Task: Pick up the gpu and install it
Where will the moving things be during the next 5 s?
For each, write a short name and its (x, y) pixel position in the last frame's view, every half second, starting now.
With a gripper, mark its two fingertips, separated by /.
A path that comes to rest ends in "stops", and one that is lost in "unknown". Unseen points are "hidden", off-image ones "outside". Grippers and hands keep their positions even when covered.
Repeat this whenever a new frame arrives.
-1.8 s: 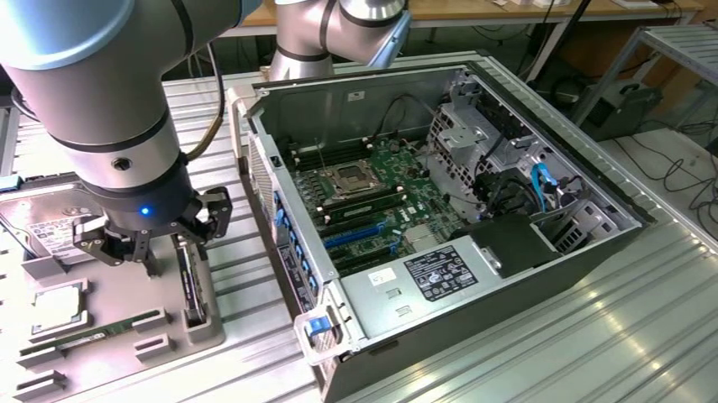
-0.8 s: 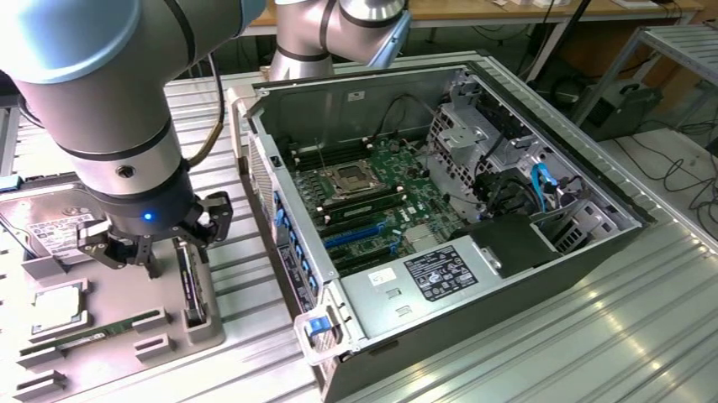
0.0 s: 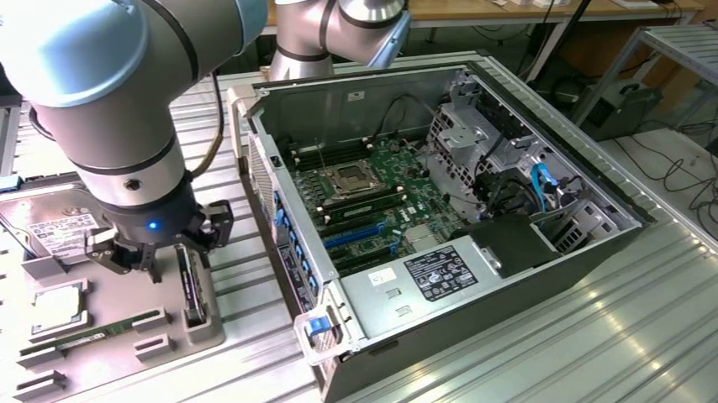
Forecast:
gripper: (205, 263)/(161, 276) (207, 266)/(164, 278) (204, 268)/(168, 278) (196, 273)/(181, 277) (196, 273)/(181, 277) (196, 273)/(181, 277) (195, 271)/(180, 275) (194, 268)/(179, 272) (193, 263)/(177, 268) stops

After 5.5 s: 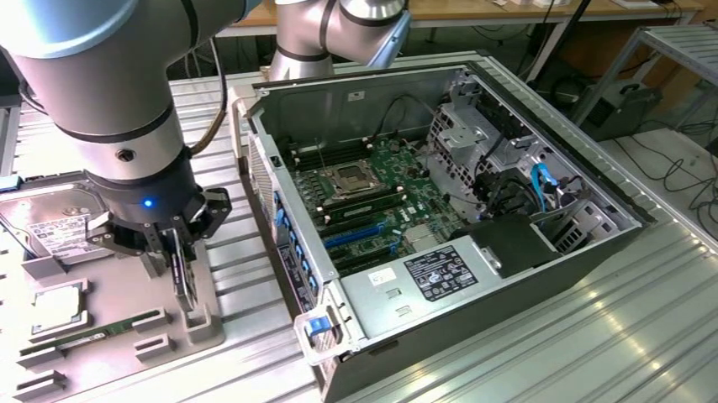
graphics card: (182, 269) (182, 268) (175, 257) (172, 252) (172, 251) (171, 250) (170, 249) (170, 248) (168, 244) (167, 241) (165, 237)
gripper: (190, 256)/(174, 260) (190, 255)/(174, 259) (186, 244)/(169, 248) (184, 239)/(167, 243) (184, 238)/(166, 242) (183, 237)/(166, 241) (183, 236)/(165, 240) (183, 235)/(165, 239) (182, 234)/(164, 238) (181, 232)/(164, 236) (179, 227)/(161, 231)

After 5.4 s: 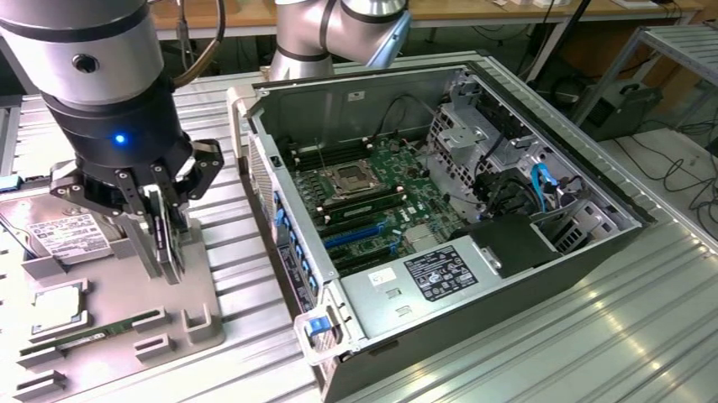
graphics card: (164, 234) (160, 226) (157, 216) (152, 206) (148, 196) (144, 187) (140, 178) (136, 170) (132, 161) (128, 152) (127, 149)
gripper: (177, 222)/(159, 226) (175, 216)/(156, 220) (172, 208)/(152, 212) (168, 200)/(148, 204) (164, 192)/(143, 196) (160, 180)/(138, 184) (155, 170)/(132, 174) (150, 159)/(126, 162) (147, 152)/(123, 156) (144, 145)/(120, 148) (143, 141)/(118, 145)

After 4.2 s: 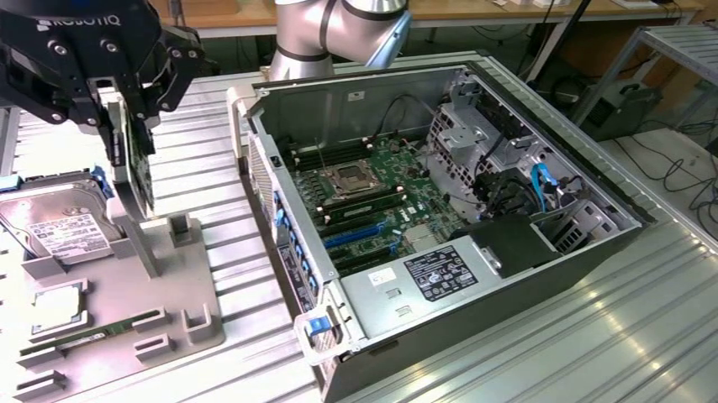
graphics card: (130, 158) (127, 151) (128, 148) (129, 148) (137, 146) (146, 143) (157, 141) (169, 139) (181, 137) (193, 135) (205, 133)
gripper: (146, 149)/(122, 153) (143, 142)/(118, 145) (143, 141)/(118, 145) (146, 141)/(121, 144) (156, 139)/(132, 143) (163, 138)/(139, 141) (171, 137)/(148, 140) (182, 135)/(159, 138) (193, 134)/(170, 137) (201, 132)/(179, 135) (214, 130)/(192, 133)

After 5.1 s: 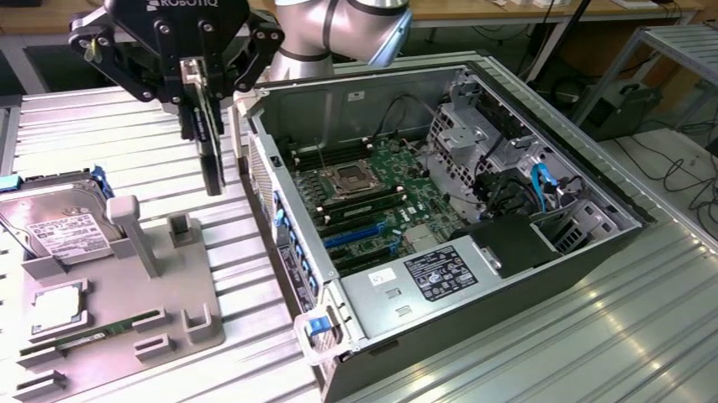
graphics card: (208, 132) (220, 130) (233, 128) (246, 126) (259, 125) (270, 123) (282, 122) (293, 121) (309, 120) (321, 118) (331, 118)
gripper: (216, 130)/(194, 133) (229, 128)/(208, 131) (243, 126)/(222, 129) (254, 124)/(234, 127) (265, 122)/(246, 125) (276, 121)/(257, 123) (286, 119)/(267, 122) (295, 118)/(277, 120) (309, 116)/(292, 118) (318, 114)/(301, 117) (326, 113)/(309, 116)

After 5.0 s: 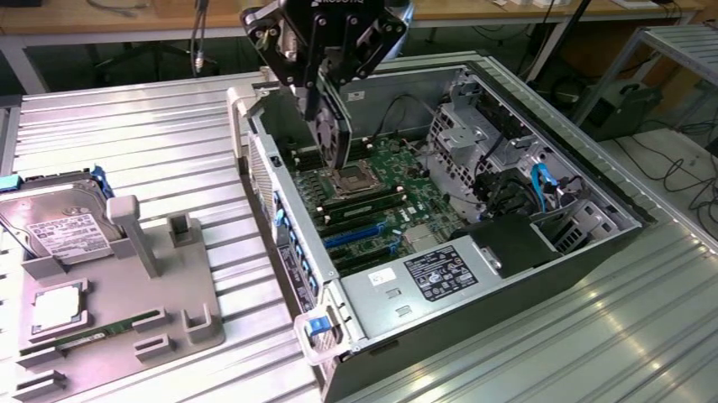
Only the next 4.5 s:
graphics card: (331, 118) (340, 117) (349, 116) (358, 115) (367, 114) (376, 114) (384, 113) (392, 113) (401, 112) (407, 111)
gripper: (326, 113)/(309, 116) (335, 112)/(318, 114) (343, 111)/(326, 113) (352, 110)/(335, 112) (361, 108)/(346, 110) (367, 108)/(352, 110) (375, 108)/(359, 110) (381, 107)/(366, 109) (390, 107)/(375, 109) (400, 106)/(385, 108)

